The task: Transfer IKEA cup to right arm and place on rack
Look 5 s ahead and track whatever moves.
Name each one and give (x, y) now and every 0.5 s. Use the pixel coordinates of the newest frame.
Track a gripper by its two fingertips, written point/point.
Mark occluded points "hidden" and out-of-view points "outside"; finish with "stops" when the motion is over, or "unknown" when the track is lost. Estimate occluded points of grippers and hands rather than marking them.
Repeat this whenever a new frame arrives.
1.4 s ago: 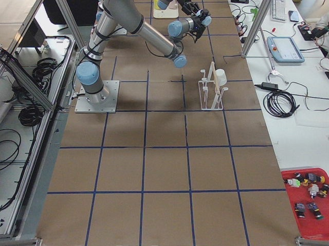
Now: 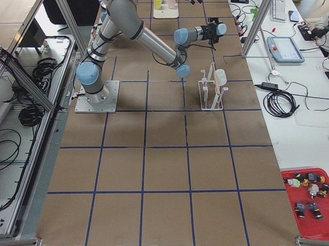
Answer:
light blue cup: (221, 30) (226, 44) (230, 58) (234, 71) (234, 75) (234, 80) (234, 83) (232, 84) (230, 85) (228, 87) (226, 90)
robot's left gripper: (202, 3)/(196, 4) (208, 2)/(206, 3) outside/(198, 3) outside outside outside stops
robot's right gripper: (223, 24)/(223, 35) (231, 36)/(234, 46) (238, 51)/(242, 60) (238, 66)/(241, 75) (235, 73)/(237, 82) (238, 77)/(240, 86) (238, 79)/(240, 88) (236, 80)/(237, 89) (234, 81)/(235, 90) (234, 78)/(235, 90) (236, 73)/(238, 86)

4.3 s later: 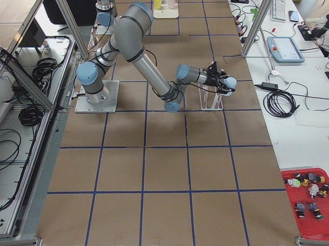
light blue cup: (229, 86) (227, 89) (225, 92) stops
robot's right gripper: (234, 80)/(236, 90) (235, 77)/(236, 89) (238, 66)/(240, 79) (232, 53)/(234, 66) (211, 43)/(212, 56) (186, 41)/(186, 53) (172, 38)/(173, 49) (169, 33)/(169, 43) (167, 37)/(167, 47) stops

